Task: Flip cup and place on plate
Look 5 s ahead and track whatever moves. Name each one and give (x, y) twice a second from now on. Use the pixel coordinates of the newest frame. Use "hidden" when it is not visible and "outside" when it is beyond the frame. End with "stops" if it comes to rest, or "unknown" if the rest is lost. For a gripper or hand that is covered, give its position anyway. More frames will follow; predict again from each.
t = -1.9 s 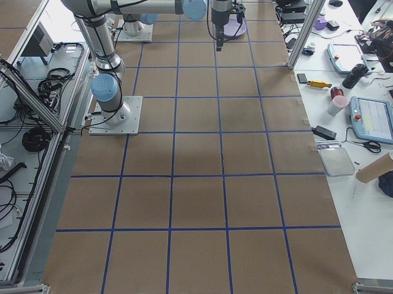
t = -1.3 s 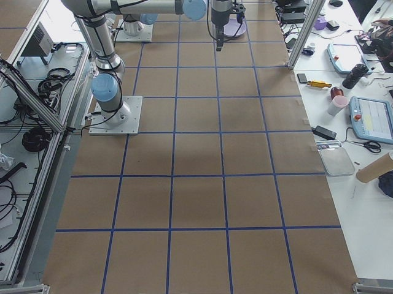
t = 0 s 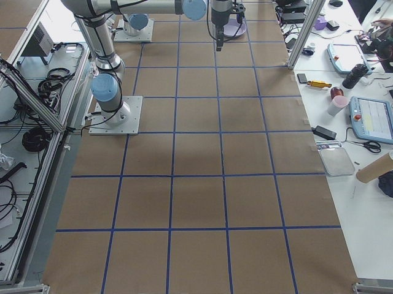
light blue cup: hidden hidden (231, 17) (231, 21) (230, 24) stops

